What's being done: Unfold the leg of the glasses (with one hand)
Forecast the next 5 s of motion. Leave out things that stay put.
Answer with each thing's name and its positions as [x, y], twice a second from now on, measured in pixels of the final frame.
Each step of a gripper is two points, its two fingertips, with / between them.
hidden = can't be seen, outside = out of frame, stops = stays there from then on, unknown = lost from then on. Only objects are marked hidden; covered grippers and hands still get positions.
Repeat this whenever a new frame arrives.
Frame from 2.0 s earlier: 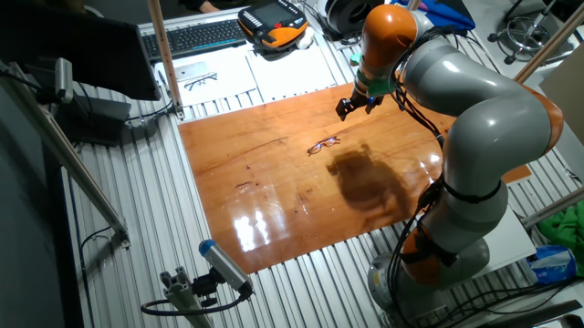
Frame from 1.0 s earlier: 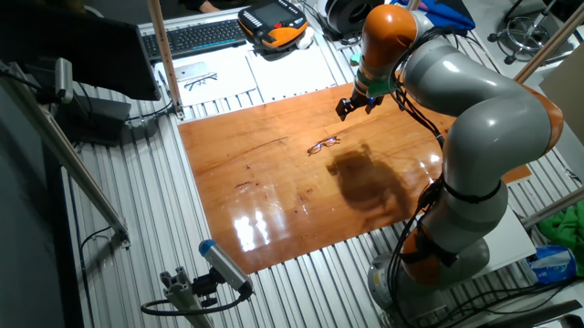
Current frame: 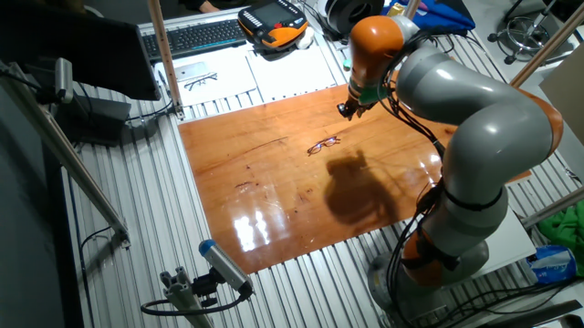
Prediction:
gripper: [348, 118]/[357, 116] [352, 117]/[352, 117] [345, 118]/[345, 118] [340, 119]/[340, 119] [335, 123]/[335, 123] [330, 127]/[330, 127] [326, 130]/[326, 130] [321, 135]/[321, 135] [320, 136]/[320, 136] [318, 138]/[318, 138] [317, 142]/[317, 142]

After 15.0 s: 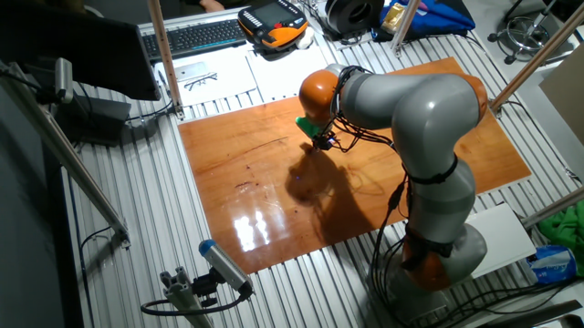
red-framed glasses: [324, 145] [324, 144] [327, 139] [329, 135] [333, 132] [335, 131] stops
gripper: [315, 144]/[317, 146] [316, 144]/[317, 144] [320, 136]/[321, 136] [324, 129]/[324, 129] [327, 126]/[327, 126] [330, 123]/[330, 124] stops

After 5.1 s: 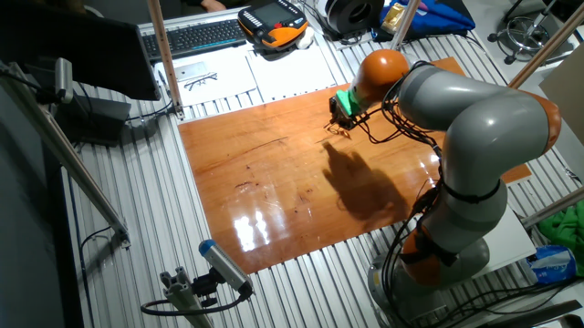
gripper: [332, 122]/[332, 122] [332, 122]/[332, 122] [332, 122]/[332, 122] [332, 122]/[332, 122] [332, 122]/[332, 122] [331, 121]/[332, 121] [331, 116]/[332, 116] [329, 111]/[329, 111] stops

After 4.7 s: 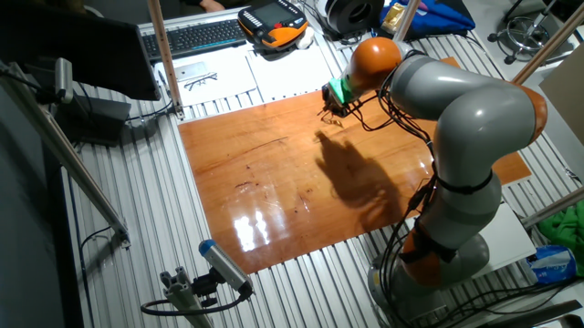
gripper: [325, 109]/[325, 109] [324, 110]/[324, 110] [323, 110]/[325, 112] [318, 109]/[326, 119] [315, 113]/[325, 122] [315, 114]/[325, 120] [322, 113]/[325, 114] [328, 110]/[328, 110] stops

